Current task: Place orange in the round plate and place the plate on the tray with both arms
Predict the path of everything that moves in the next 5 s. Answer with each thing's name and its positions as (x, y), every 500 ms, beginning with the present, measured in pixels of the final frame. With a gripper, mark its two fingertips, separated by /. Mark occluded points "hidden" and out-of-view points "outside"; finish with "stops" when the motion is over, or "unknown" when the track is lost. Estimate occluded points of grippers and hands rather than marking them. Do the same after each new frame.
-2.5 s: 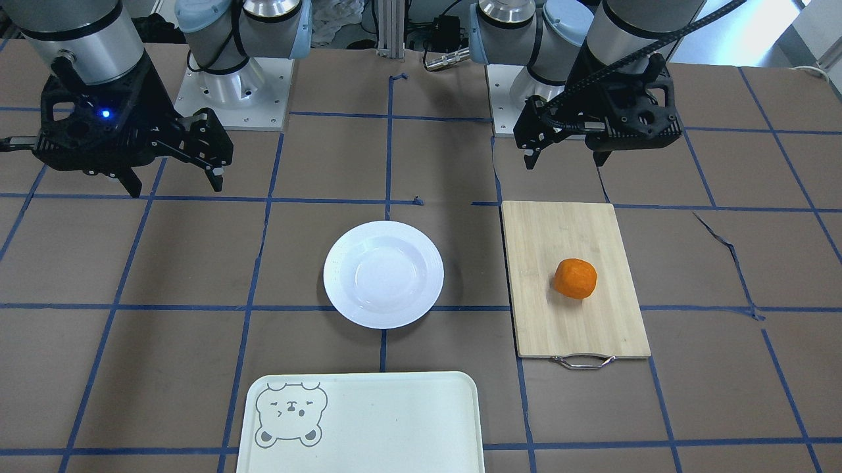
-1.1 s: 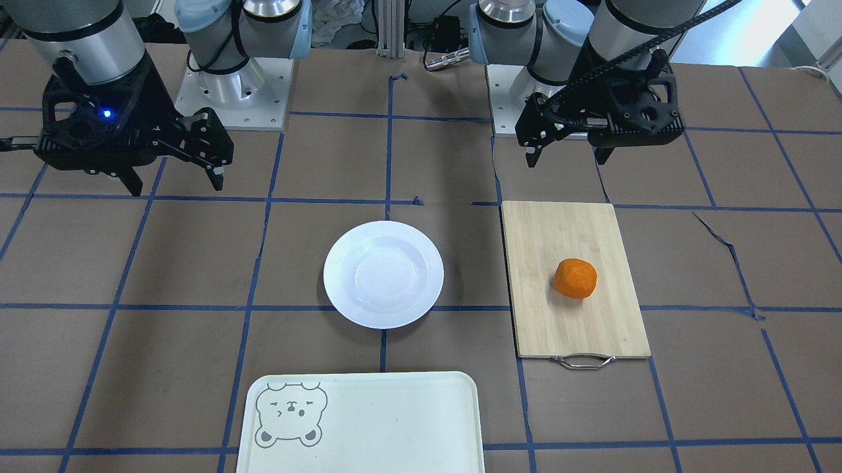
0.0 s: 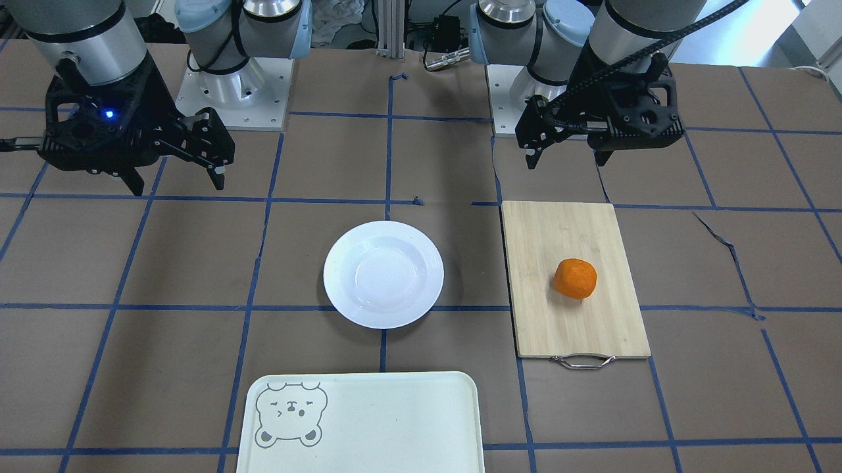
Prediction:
orange: (575, 279) (575, 279) (575, 279) (575, 279) (574, 279) (554, 279) (533, 280) (442, 267) (394, 266) (385, 270) (385, 268)
robot's left gripper: (596, 158)/(533, 162) (595, 159)/(533, 162) (596, 216)/(545, 223) (602, 260)/(555, 261) (599, 268)/(554, 265) (589, 271)/(554, 269) (523, 264)/(488, 264) (435, 248)/(402, 252) (406, 249)/(372, 254) (427, 258)/(378, 266) (506, 255)/(452, 261)
robot's right gripper: (219, 185)/(145, 191) (221, 184)/(147, 189) (221, 183)/(148, 188) (221, 183)/(148, 188) (222, 183)/(148, 188) (226, 181)/(154, 186) (225, 181)/(153, 186) (226, 181)/(154, 186) (223, 181)/(150, 186) (220, 187)/(149, 193) (280, 221)/(225, 230)

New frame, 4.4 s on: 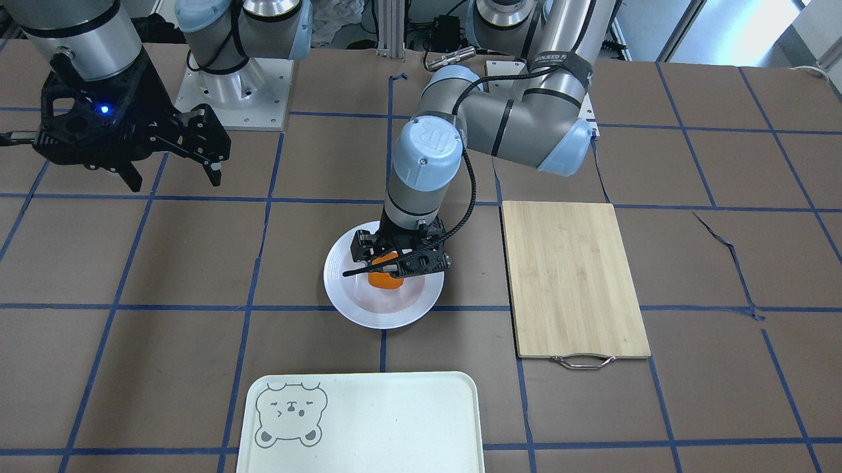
orange: (385, 271) (385, 269) (385, 267) (385, 265) (385, 265) (386, 266) (387, 267) (393, 265) (385, 319) (376, 377) (371, 426)
round white plate: (383, 273) (383, 273) (383, 273) (383, 273) (383, 273) (383, 273) (383, 273) (388, 275) (378, 327) (366, 383) (361, 428)
robot's left gripper: (417, 254)/(370, 262) (486, 259)/(433, 265) (550, 219)/(491, 223) (579, 173)/(514, 174) (578, 167)/(516, 170) (597, 165)/(533, 171) (590, 162)/(527, 167) stops
robot's right gripper: (217, 182)/(144, 188) (263, 215)/(203, 224) (318, 248)/(271, 255) (346, 269)/(307, 275) (358, 272)/(320, 279) (364, 270)/(327, 277) (366, 271)/(332, 276) (361, 278)/(345, 280) (353, 291)/(349, 291) (340, 346)/(337, 346) (317, 444)/(314, 444)

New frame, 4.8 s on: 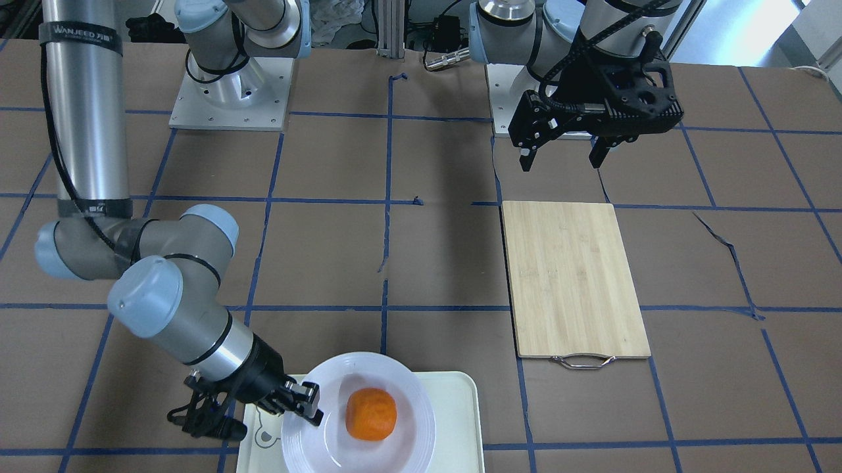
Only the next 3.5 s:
orange: (371, 413) (371, 447) (371, 472) stops
round white plate: (359, 418) (363, 445) (366, 464) stops
robot's right gripper: (322, 414)/(319, 414) (317, 463)/(314, 462) (312, 466)/(291, 462) (235, 443)/(172, 444) (196, 324)/(119, 325) (194, 211)/(115, 207) (207, 203)/(130, 202) (200, 201)/(122, 198)

